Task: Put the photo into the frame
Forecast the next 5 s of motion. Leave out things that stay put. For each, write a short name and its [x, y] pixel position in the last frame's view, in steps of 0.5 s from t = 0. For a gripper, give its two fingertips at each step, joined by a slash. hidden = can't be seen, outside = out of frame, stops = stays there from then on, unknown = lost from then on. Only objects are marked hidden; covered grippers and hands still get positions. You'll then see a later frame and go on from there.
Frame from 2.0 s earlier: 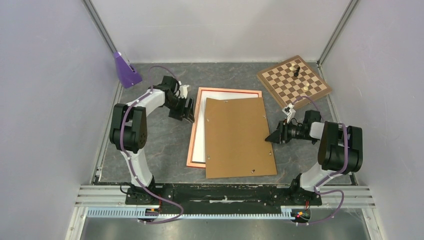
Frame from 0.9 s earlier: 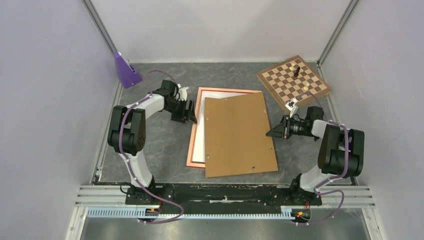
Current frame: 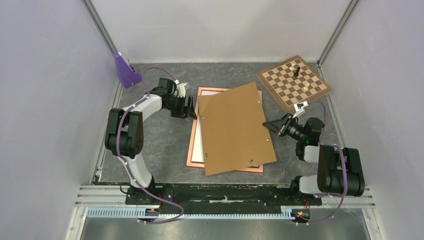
brown backing board: [235, 130] [235, 133] [229, 136] [226, 138] [226, 138] [225, 138] [224, 137] [226, 133] [231, 125] stops
robot's left gripper: [186, 117]/[196, 118] [187, 117]/[198, 118] [191, 121]/[199, 120] [191, 121]/[199, 121] [191, 122]/[199, 121] [192, 122]/[200, 122] [192, 121]/[200, 121] [194, 121]/[203, 121] [192, 116]/[200, 116] [191, 104]/[199, 104] [191, 105]/[199, 105]
robot's right gripper: [263, 123]/[264, 123] [262, 126]/[262, 126] [256, 132]/[258, 132] [254, 139]/[255, 139] [253, 140]/[255, 139] [252, 139]/[253, 139] [248, 137]/[248, 137] [251, 130]/[251, 130] [256, 124]/[256, 124] stops

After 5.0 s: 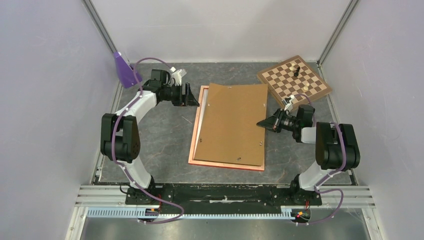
salmon-edged picture frame: [229, 127] [229, 127] [229, 127] [229, 127] [229, 127] [230, 127] [233, 127] [236, 126] stops
robot's left gripper: [191, 105]/[199, 105] [191, 108]/[199, 108] [190, 111]/[198, 110] [192, 112]/[200, 112] [193, 115]/[202, 115] [193, 115]/[202, 115] [193, 115]/[202, 115] [193, 115]/[202, 115] [193, 115]/[202, 116] [193, 116]/[202, 116] [193, 97]/[204, 98]
robot's right gripper: [258, 124]/[258, 124] [257, 124]/[257, 124] [255, 123]/[255, 123] [254, 125]/[254, 125] [254, 126]/[255, 127] [252, 126]/[255, 127] [251, 126]/[256, 125] [253, 124]/[263, 123] [256, 123]/[267, 121] [262, 110]/[275, 106] [250, 107]/[262, 102]

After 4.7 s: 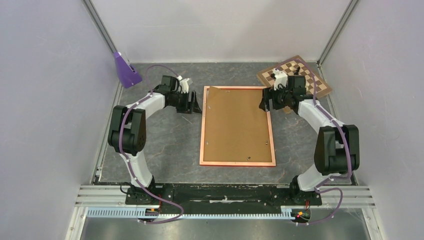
robot's left gripper: [192, 113]/[202, 113] [199, 90]/[210, 91] [200, 91]/[212, 93] [199, 91]/[211, 93] [199, 91]/[211, 94] [198, 90]/[210, 95] [199, 90]/[211, 95] [199, 96]/[211, 100] [198, 97]/[209, 101] [199, 95]/[211, 99] [202, 100]/[213, 103]
robot's right gripper: [260, 106]/[272, 102] [245, 109]/[255, 104] [247, 111]/[254, 107] stops

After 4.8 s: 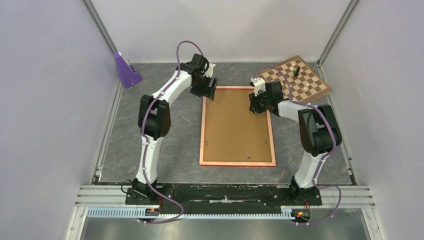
robot's left gripper: [201, 97]/[213, 100] [202, 104]/[213, 107] [202, 106]/[211, 108] [202, 106]/[209, 108] [202, 106]/[206, 108] [203, 106]/[206, 108] [202, 106]/[206, 107] [200, 104]/[206, 106] [198, 101]/[206, 103] [200, 95]/[210, 97] [202, 103]/[211, 106]

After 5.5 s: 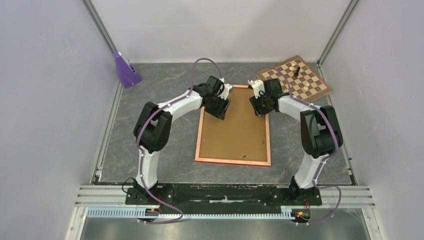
robot's left gripper: [216, 115]/[223, 119] [217, 120]/[224, 124] [218, 119]/[224, 123] [218, 119]/[224, 123] [218, 119]/[224, 123] [218, 119]/[224, 123] [218, 119]/[224, 123] [218, 120]/[224, 123] [219, 119]/[225, 123] [219, 120]/[226, 125] [225, 137]/[229, 145]
robot's right gripper: [256, 113]/[262, 110] [258, 112]/[263, 108] [256, 109]/[262, 106] [260, 103]/[265, 99] [262, 108]/[266, 103] stops

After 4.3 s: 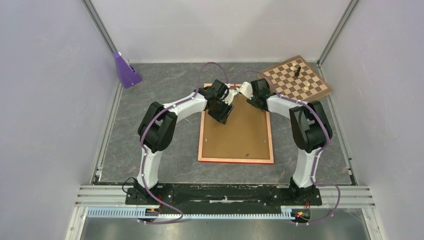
brown backing board: [235, 123] [235, 123] [235, 123] [235, 123] [235, 123] [235, 123] [236, 123] [236, 123] [232, 126] [222, 128] [221, 128]
salmon-edged picture frame: [235, 123] [235, 123] [235, 123] [235, 123] [235, 123] [235, 123] [236, 123] [236, 123] [232, 126] [222, 128] [221, 128]
robot's left gripper: [219, 119]/[225, 124] [221, 128]/[226, 135] [228, 149]/[231, 162] [230, 154]/[232, 162] [232, 161]/[232, 161] [231, 162]/[231, 162] [232, 161]/[232, 161] [233, 161]/[233, 161] [224, 163]/[224, 163] [206, 163]/[206, 164] [204, 149]/[205, 160]
robot's right gripper: [264, 105]/[267, 100] [263, 105]/[267, 100] [263, 105]/[267, 100] [264, 105]/[267, 101] [264, 105]/[268, 100] [265, 105]/[268, 100] [265, 103]/[267, 98] [258, 101]/[264, 94] [251, 93]/[258, 86] [249, 98]/[256, 91] [232, 93]/[239, 86]

